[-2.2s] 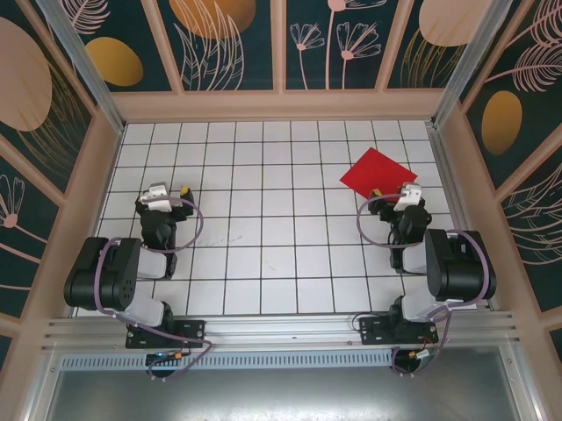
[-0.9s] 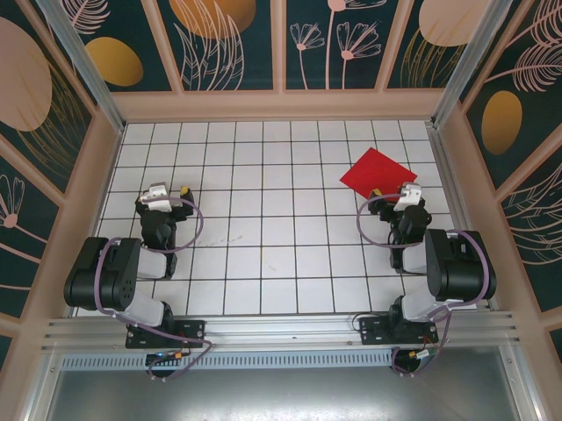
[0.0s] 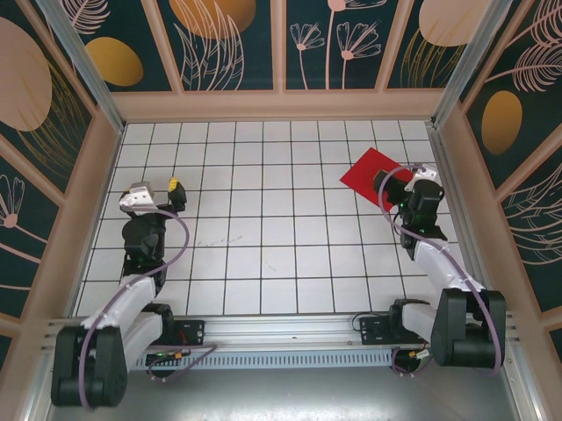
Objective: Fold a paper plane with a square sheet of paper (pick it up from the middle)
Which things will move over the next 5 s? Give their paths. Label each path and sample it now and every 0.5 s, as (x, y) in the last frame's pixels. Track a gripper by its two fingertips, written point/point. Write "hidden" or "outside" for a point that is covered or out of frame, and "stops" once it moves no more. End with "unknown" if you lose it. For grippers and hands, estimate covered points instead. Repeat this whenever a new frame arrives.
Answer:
red square paper sheet: (378, 178) (378, 178) (378, 178) (371, 181) (341, 196) (329, 200) (325, 203) (305, 215) (290, 220) stops
robot's left gripper: (138, 185)/(172, 179) (138, 198)/(162, 185) (164, 206)/(186, 193) (169, 211)/(190, 197) (176, 214)/(197, 200) (190, 218)/(206, 204) (197, 223)/(212, 208) (198, 226)/(213, 212) stops
robot's right gripper: (384, 172)/(411, 182) (362, 188)/(381, 200) (361, 181)/(379, 193) (362, 179)/(377, 192) (318, 197)/(333, 212) (343, 175)/(358, 189) (335, 182)/(352, 193) (289, 202)/(307, 198) (287, 199)/(308, 200) (287, 215)/(310, 216) (286, 214)/(308, 214)

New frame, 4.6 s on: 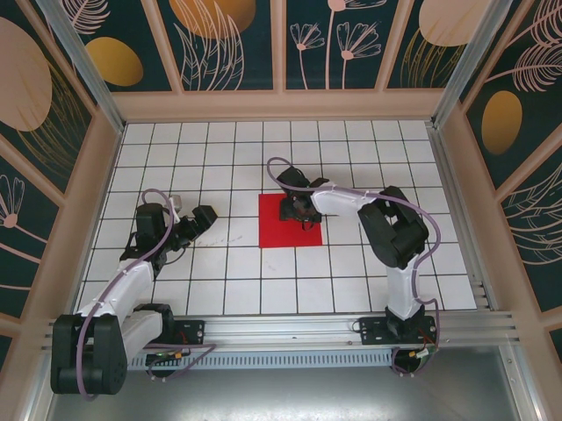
red square paper sheet: (290, 220) (289, 220) (289, 220) (289, 220) (289, 220) (289, 220) (288, 220) (287, 219) (283, 212) (279, 209) (282, 219)
robot's left gripper: (200, 227)/(216, 213) (200, 226)/(216, 212) (203, 226)/(218, 212) (218, 229)/(234, 216) stops
robot's right gripper: (287, 215)/(310, 216) (285, 212)/(308, 214) (273, 211)/(301, 214) (273, 213)/(301, 213) (274, 216)/(302, 215) (275, 216)/(302, 215) (275, 216)/(301, 215) (281, 214)/(296, 214) (277, 199)/(287, 202) (280, 202)/(288, 209) (285, 212)/(298, 222)

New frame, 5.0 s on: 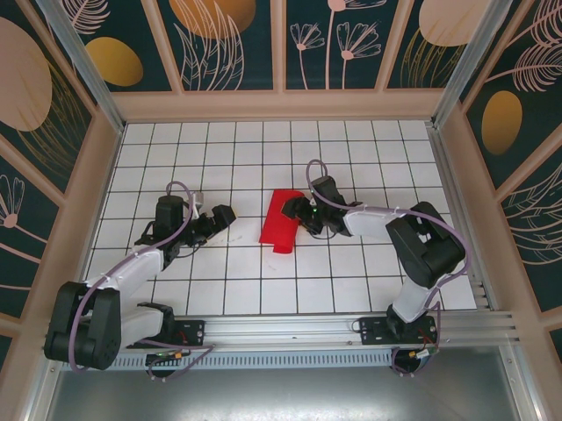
robot's left gripper: (220, 228)/(236, 215) (225, 226)/(240, 214) (225, 227)/(241, 215) (225, 226)/(241, 214) (228, 227)/(244, 215) (228, 226)/(244, 215) (232, 225)/(247, 214) (255, 212)/(259, 210) (268, 209)/(269, 209) (275, 212)/(275, 212) (275, 215)/(275, 215)
robot's right gripper: (285, 212)/(298, 222) (293, 215)/(307, 224) (287, 213)/(295, 218) (280, 205)/(288, 210) (286, 210)/(299, 216) stops

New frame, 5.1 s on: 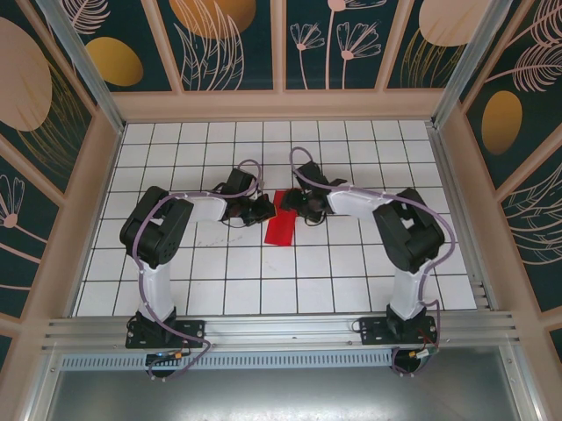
robot's right gripper: (286, 206)/(304, 213) (286, 206)/(286, 206) (293, 224)/(293, 224) (292, 223)/(293, 223) (293, 232)/(293, 232) (289, 232)/(289, 232) (289, 239)/(290, 239) (289, 243)/(289, 243) (293, 207)/(293, 208) (296, 215)/(296, 216) (295, 207)/(296, 208)

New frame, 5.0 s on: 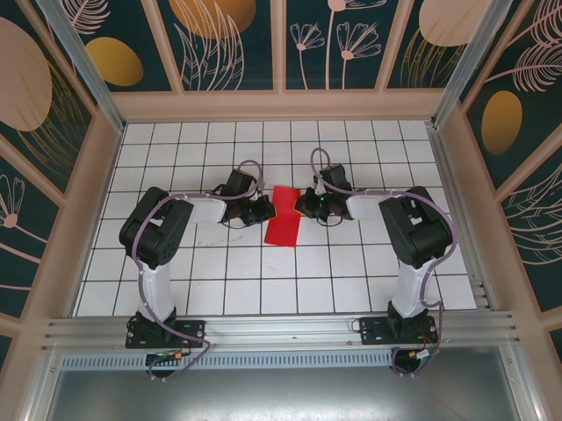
robot's left gripper: (274, 216)/(275, 215) (274, 216)/(275, 216) (274, 216)/(275, 216) (274, 216)/(275, 216) (274, 216)/(274, 216) (274, 216)/(274, 216) (274, 216)/(274, 216) (273, 216)/(274, 216) (272, 218)/(272, 218) (258, 218)/(268, 213) (257, 218)/(268, 212)
robot's right gripper: (295, 208)/(296, 208) (297, 206)/(298, 206) (298, 194)/(298, 195) (298, 197)/(299, 197) (299, 192)/(300, 193) (299, 193)/(300, 193) (299, 190)/(300, 190) (289, 231)/(289, 231) (292, 238)/(293, 239) (290, 224)/(295, 225) (292, 220)/(297, 222)

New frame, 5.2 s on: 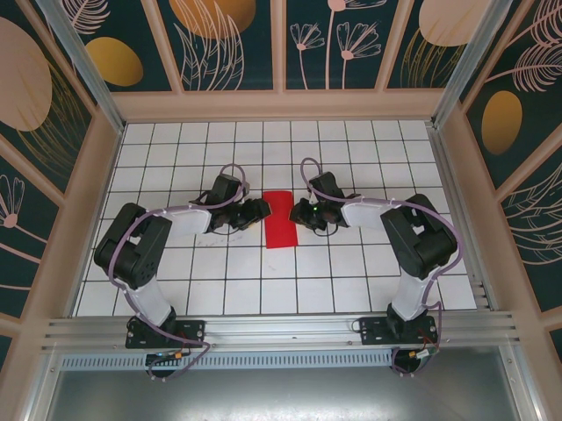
robot's left gripper: (258, 219)/(269, 213) (259, 221)/(270, 215) (261, 221)/(272, 215) (266, 221)/(274, 215) (264, 218)/(274, 210) (258, 227)/(267, 219) (263, 237)/(273, 228) (267, 236)/(276, 228) (272, 224)/(279, 217) (267, 218)/(274, 211) (273, 214)/(273, 213)

